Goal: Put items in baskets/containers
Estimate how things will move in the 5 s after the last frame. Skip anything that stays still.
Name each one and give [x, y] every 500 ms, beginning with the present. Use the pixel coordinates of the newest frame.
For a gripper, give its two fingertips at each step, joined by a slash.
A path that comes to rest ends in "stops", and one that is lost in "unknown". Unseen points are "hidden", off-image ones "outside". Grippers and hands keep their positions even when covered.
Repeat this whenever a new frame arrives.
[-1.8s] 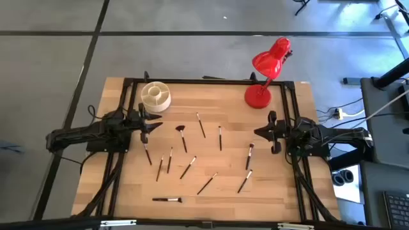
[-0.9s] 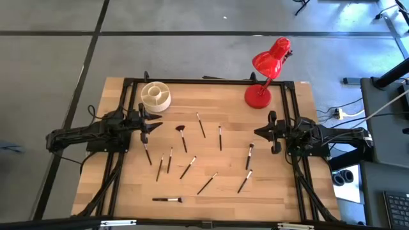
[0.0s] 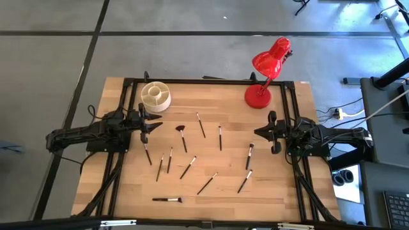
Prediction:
robot's left gripper: [162, 117]/[163, 123] [162, 117]/[163, 123] [162, 117]/[163, 123] [159, 109]/[160, 115] [146, 92]/[149, 95] [141, 89]/[144, 91] [146, 93]/[149, 95] [153, 100]/[156, 103] stops
robot's right gripper: [254, 132]/[254, 131] [254, 132]/[254, 131] [256, 119]/[257, 118] [263, 102]/[264, 101] [265, 100]/[266, 99] [260, 105]/[261, 105] [250, 131]/[251, 131] [256, 127]/[257, 127] [255, 137]/[256, 137] [254, 142]/[259, 141] [248, 143]/[255, 142]

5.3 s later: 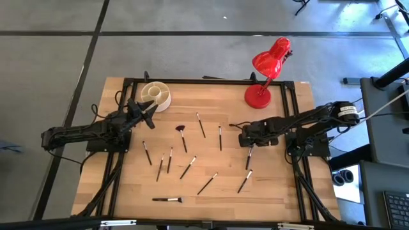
thick makeup brush: [249, 157] [238, 146] [203, 116] [171, 93] [160, 87] [155, 87] stops
robot's left gripper: [155, 101]/[158, 105] [155, 101]/[158, 105] [149, 95]/[153, 99] [136, 88]/[142, 90] [137, 89]/[142, 92] [138, 90]/[143, 93] stops
robot's right gripper: [249, 146]/[256, 145] [242, 141]/[243, 141] [200, 97]/[200, 97] [163, 79]/[163, 79] [156, 76]/[156, 75] [155, 79]/[158, 75] [173, 105]/[176, 100] [176, 121]/[180, 117] [177, 130]/[181, 126] [178, 127]/[178, 127] [169, 101]/[169, 101]

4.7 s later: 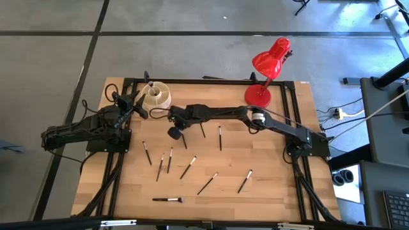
fan makeup brush: [182, 135] hidden hidden hidden [152, 85] stops
robot's left gripper: [140, 91]/[145, 94] [140, 90]/[145, 93] [139, 90]/[144, 93] [139, 90]/[144, 93] [139, 90]/[144, 93] [141, 92]/[146, 95] [142, 93]/[147, 96] [143, 93]/[148, 97] [153, 104]/[157, 108] [166, 124]/[169, 128] [179, 151]/[181, 155]
robot's right gripper: [177, 123]/[177, 123] [159, 87]/[159, 87] [154, 69]/[154, 69] [155, 72]/[155, 72] [155, 79]/[158, 74] [164, 98]/[167, 91] [174, 116]/[177, 110] [172, 126]/[174, 119] [187, 124]/[188, 117] [194, 106]/[197, 99] [203, 107]/[207, 100]

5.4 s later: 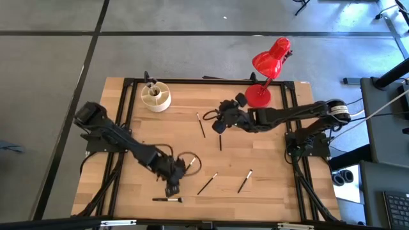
robot's left gripper: [179, 180]/[180, 186] [181, 193]/[182, 199] [191, 200]/[193, 206] [191, 197]/[193, 203] [179, 197]/[181, 203] [178, 195]/[178, 198] [176, 197]/[176, 197] [191, 166]/[191, 166] [182, 101]/[182, 101] [164, 74]/[164, 74] [155, 71]/[155, 71]
robot's right gripper: [216, 108]/[221, 102] [215, 117]/[219, 111] [215, 135]/[218, 128] [212, 135]/[213, 129] [212, 130]/[213, 124] [213, 131]/[214, 125] [214, 132]/[215, 126] [219, 118]/[222, 112] [221, 114]/[225, 108] [228, 111]/[231, 105] [223, 115]/[226, 109]

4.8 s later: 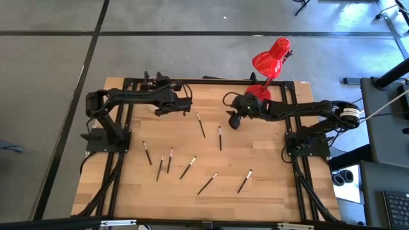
thin makeup brush: [160, 168] [160, 168] [160, 168] [160, 168] [160, 168] [160, 168] [160, 168] [160, 168] [158, 168] [155, 167] [151, 166]
robot's left gripper: [158, 72]/[158, 72] [151, 69]/[151, 69] [148, 74]/[150, 74] [154, 85]/[159, 87] [170, 125]/[175, 127] [167, 145]/[170, 147] [173, 144]/[177, 146] [171, 145]/[174, 147] [171, 149]/[171, 149] [172, 104]/[172, 104] [156, 66]/[156, 66]

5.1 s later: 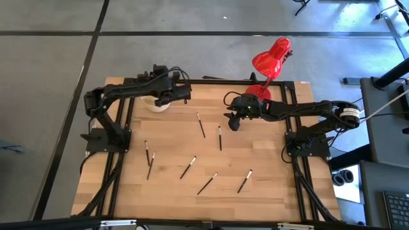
robot's left gripper: [154, 65]/[155, 65] [152, 68]/[152, 68] [151, 71]/[152, 71] [159, 85]/[163, 85] [200, 137]/[202, 138] [197, 150]/[200, 154] [196, 153]/[199, 157] [194, 156]/[195, 157] [177, 123]/[177, 123] [153, 76]/[153, 76] [143, 67]/[143, 67]
robot's right gripper: [224, 114]/[227, 109] [224, 114]/[226, 109] [223, 114]/[225, 110] [224, 115]/[226, 111] [224, 118]/[226, 114] [224, 124]/[225, 120] stops

